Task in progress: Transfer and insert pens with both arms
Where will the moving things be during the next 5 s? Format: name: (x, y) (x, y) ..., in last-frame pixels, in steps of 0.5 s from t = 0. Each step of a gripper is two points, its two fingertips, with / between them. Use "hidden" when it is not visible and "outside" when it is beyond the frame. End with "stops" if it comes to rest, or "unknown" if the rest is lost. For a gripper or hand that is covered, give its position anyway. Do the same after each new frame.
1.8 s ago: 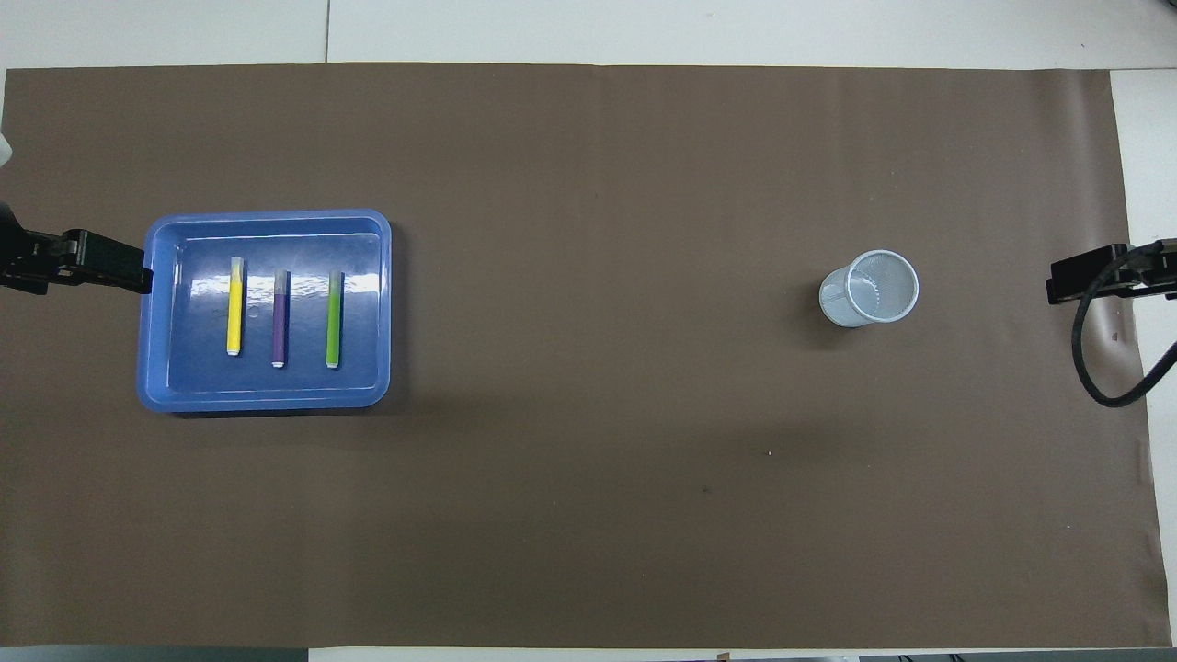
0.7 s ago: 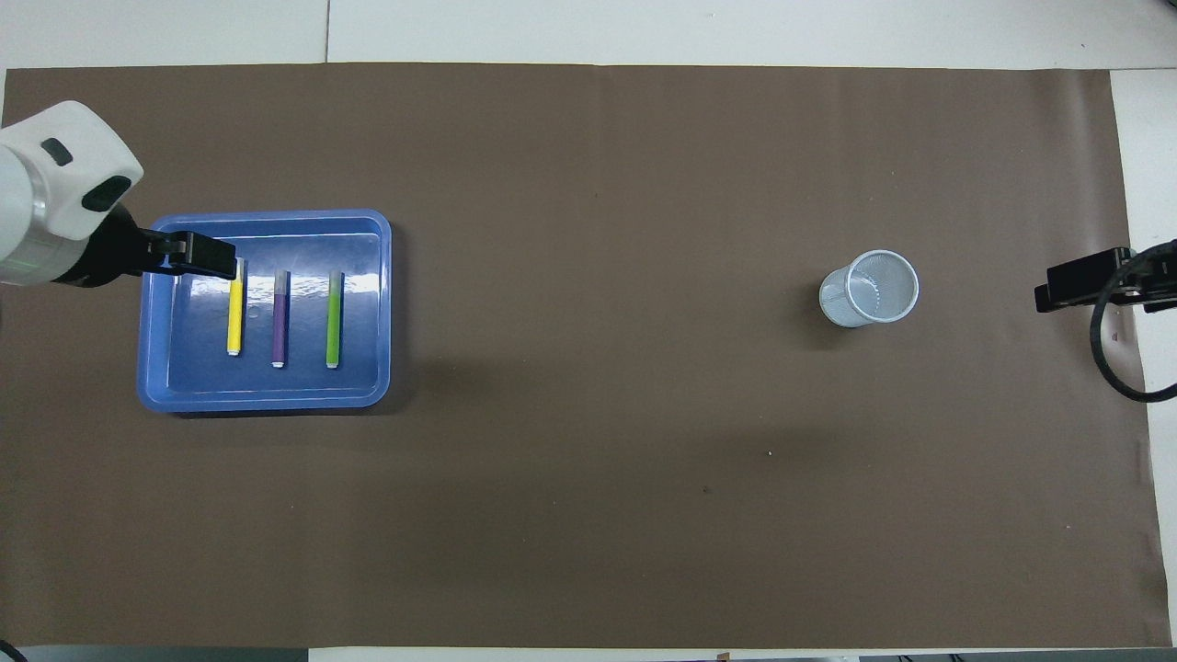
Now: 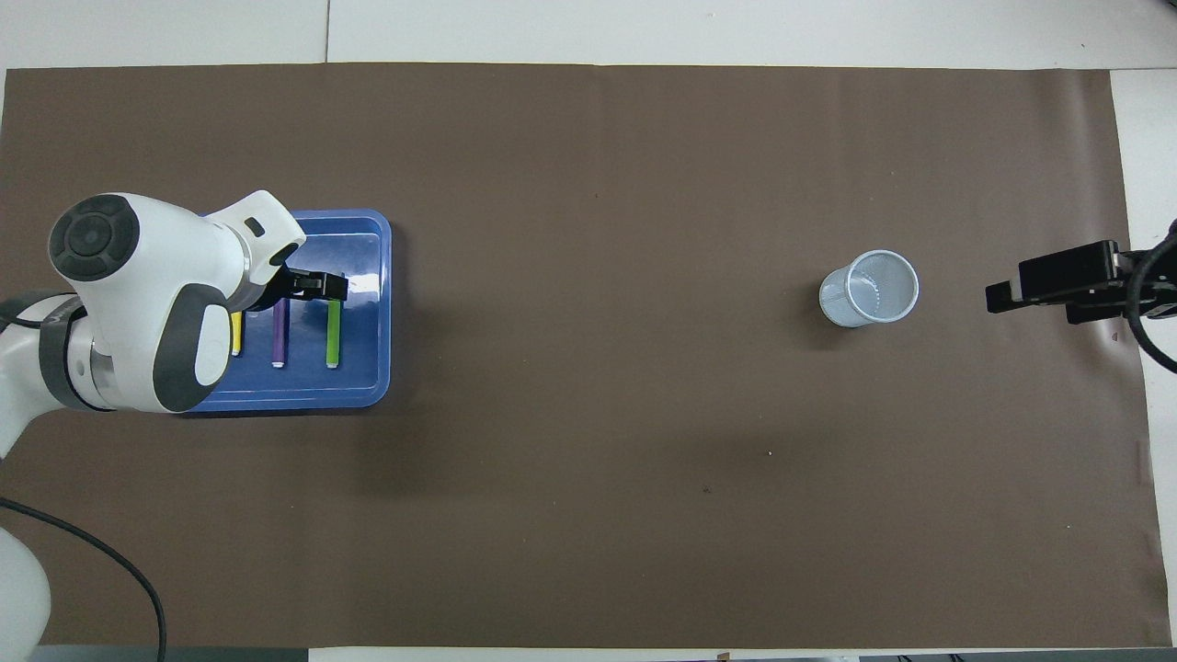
green pen: (335, 320) (335, 320) (315, 317) (295, 313) (390, 291) (499, 270) (568, 270) (632, 299) (643, 309) stops
robot's left gripper: (336, 290)/(272, 286) (356, 293)/(305, 289) (335, 289)/(324, 288) (301, 280)/(288, 281) (383, 263)/(374, 273) (496, 243)/(492, 257) (573, 266)/(571, 280) (601, 285)/(599, 299) stops
robot's right gripper: (1068, 312)/(993, 300) (1035, 327)/(960, 320) (1016, 328)/(944, 320) (960, 350)/(902, 337) (906, 373)/(868, 347) (775, 366)/(743, 338) (701, 360)/(669, 327) (679, 339)/(658, 309) (673, 333)/(654, 305) stops

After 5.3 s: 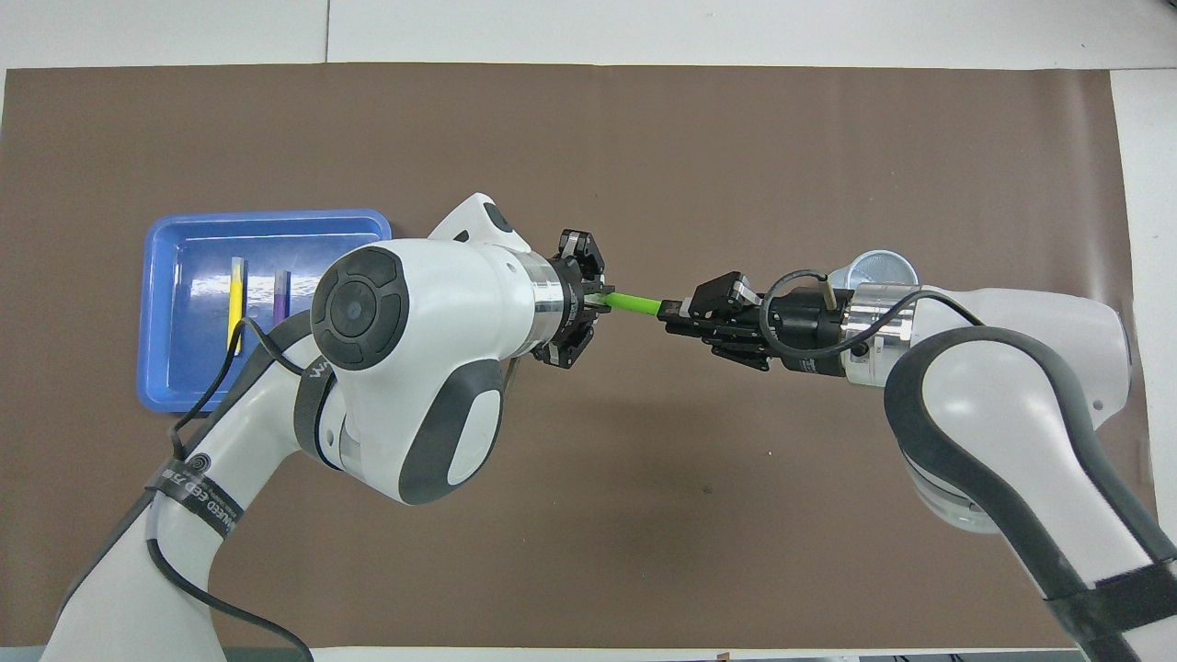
green pen: (640, 305) (643, 302) (725, 316) (902, 275) (895, 287) (884, 298) (883, 305) hidden hidden hidden hidden
purple pen: (280, 320) (280, 320) (280, 320) hidden (280, 320) (280, 320) (280, 319) (284, 315) (292, 308) (362, 292) (508, 272)
robot's left gripper: (605, 288)/(602, 302) (608, 275)/(598, 316) (572, 243)/(531, 308) (417, 252)/(358, 278) (314, 269)/(247, 272) (299, 295)/(235, 288) (306, 294)/(263, 289) (290, 288)/(278, 287) (294, 269)/(282, 273) (396, 253)/(387, 264) (496, 245)/(493, 259)
robot's right gripper: (667, 322)/(661, 312) (673, 318)/(666, 309) (840, 305)/(826, 307) (943, 268)/(928, 275) (929, 286)/(915, 293) (919, 290)/(896, 302) (936, 271)/(870, 303) (830, 284)/(773, 296) (749, 308)/(697, 285) (716, 309)/(678, 268) (670, 309)/(639, 264)

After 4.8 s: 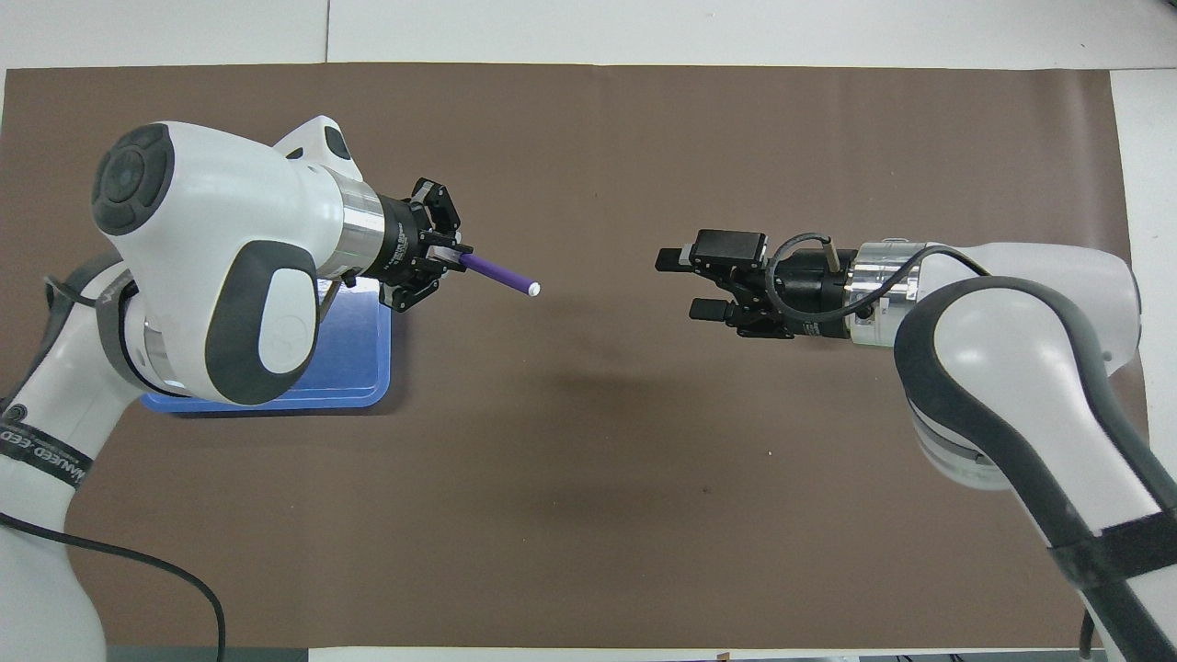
purple pen: (487, 270) (546, 275) (587, 282) (593, 284) (594, 284) (593, 281) (595, 275) (822, 261) (892, 268) (887, 281) (882, 291)
robot's left gripper: (462, 248)/(457, 261) (535, 256)/(533, 270) (559, 265)/(556, 279) (569, 269)/(566, 283) (566, 266)/(563, 280) (566, 263)/(562, 282) (540, 223)/(503, 291) (439, 228)/(384, 266) (323, 251)/(258, 259) (254, 284)/(190, 278) (262, 289)/(207, 284)
robot's right gripper: (694, 307)/(662, 263) (646, 319)/(610, 277) (642, 312)/(613, 276) (628, 306)/(607, 280) (623, 301)/(610, 285) (620, 297)/(612, 288) (666, 286)/(656, 280) (877, 252)/(863, 257) (931, 250)/(917, 258) (922, 278)/(909, 286) (907, 287)/(891, 297)

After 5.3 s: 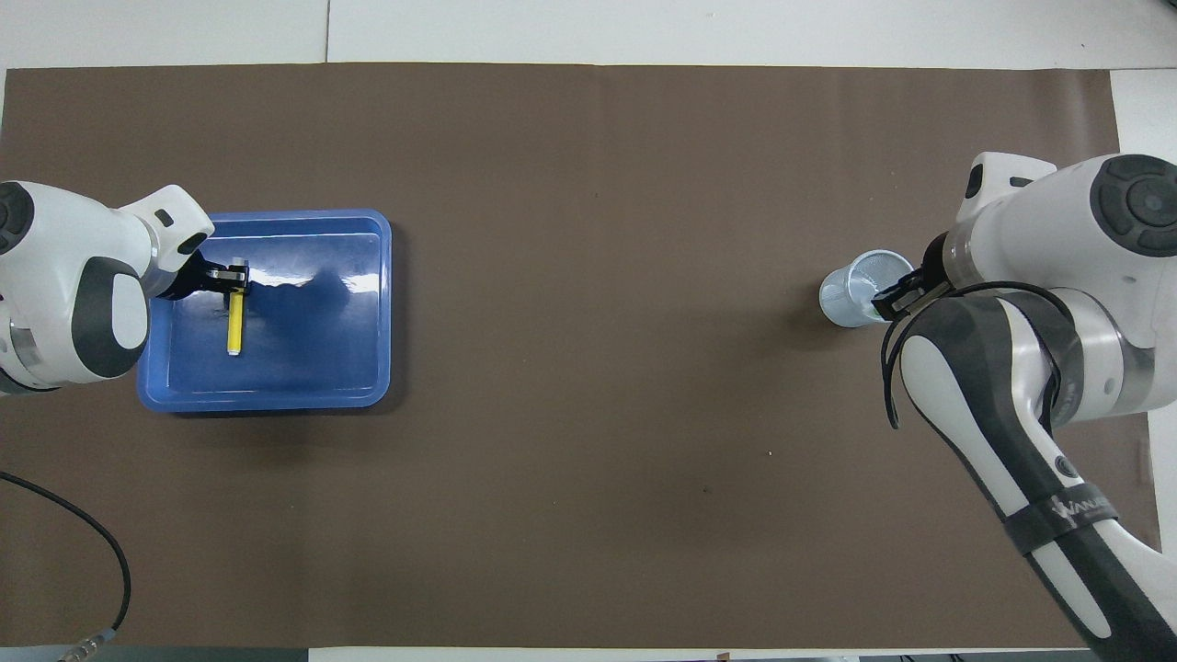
yellow pen: (235, 307) (246, 296) (296, 282) (427, 258) (540, 243) (583, 245) (596, 254) (601, 256) (597, 254) (601, 255) (670, 264)
robot's left gripper: (246, 284)/(223, 283) (238, 272)/(226, 273) (307, 247)/(297, 255) (437, 236)/(432, 249) (527, 229)/(526, 243) (566, 235)/(565, 249) (576, 241)/(575, 255) (576, 241)/(575, 255) (574, 239)/(573, 254) (574, 236)/(572, 257) (544, 198)/(514, 269)
robot's right gripper: (922, 274)/(885, 299) (876, 254)/(830, 280) (761, 273)/(715, 269) (695, 271)/(647, 245) (644, 278)/(611, 243) (628, 288)/(603, 264) (633, 279)/(613, 257) (644, 266)/(626, 245) (639, 267)/(625, 252) (635, 264)/(628, 255) (703, 262)/(693, 256)

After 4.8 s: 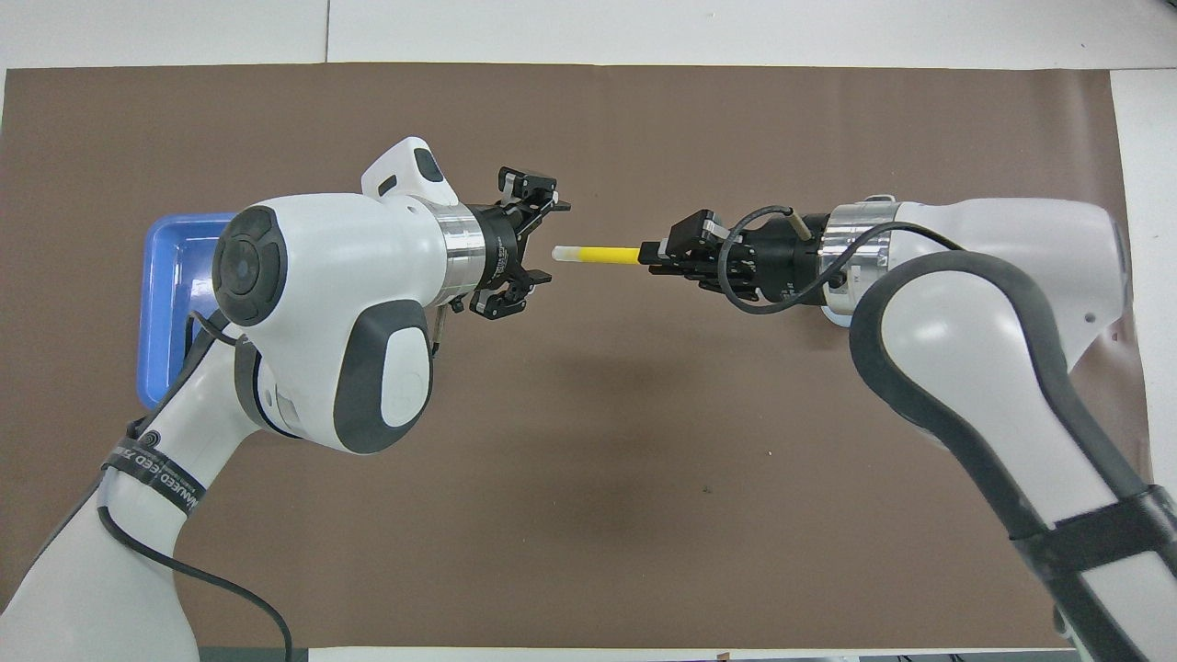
yellow pen: (605, 256) (793, 281) (892, 281) (886, 297) (869, 311) stops
robot's left gripper: (560, 206)/(545, 269) (475, 207)/(431, 262) (350, 241)/(289, 268) (205, 278)/(133, 286) (115, 279)/(21, 278) (118, 284)/(22, 282) (115, 291)/(19, 288) (111, 293)/(15, 290) (107, 296)/(11, 295) stops
robot's right gripper: (647, 261)/(639, 254) (829, 269)/(816, 269) (931, 251)/(919, 260) (913, 280)/(902, 289) (944, 253)/(896, 290) (1046, 227)/(964, 279) (1136, 273)/(1038, 306) outside/(1079, 314) (1171, 308)/(1066, 331) (1173, 309)/(1066, 325) outside/(1083, 323)

